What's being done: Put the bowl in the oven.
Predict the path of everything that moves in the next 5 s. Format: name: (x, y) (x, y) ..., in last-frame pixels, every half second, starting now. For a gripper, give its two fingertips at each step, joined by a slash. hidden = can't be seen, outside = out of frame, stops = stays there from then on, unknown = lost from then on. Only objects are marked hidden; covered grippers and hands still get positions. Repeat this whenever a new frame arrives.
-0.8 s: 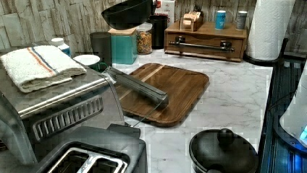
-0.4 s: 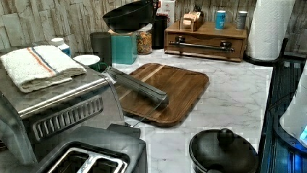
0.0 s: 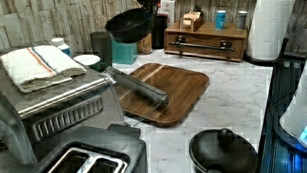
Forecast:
black bowl: (130, 25) (125, 52) (120, 79) (103, 81) (84, 79) hidden hidden hidden hidden hidden hidden
black robot gripper: (148, 21)/(152, 23) (143, 49)/(147, 51) (138, 77)/(141, 79) (120, 83)/(124, 85) (98, 84)/(102, 86) (91, 92)/(95, 94) (89, 97)/(93, 99) (82, 94)/(98, 103) (83, 80)/(106, 92) (87, 63)/(112, 76) (92, 51)/(116, 64)

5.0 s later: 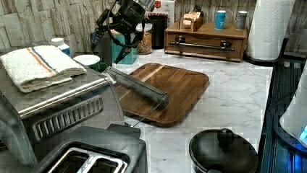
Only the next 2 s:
black robot gripper: (92, 51)/(116, 64) (95, 56)/(119, 69) (98, 62)/(122, 73) stops

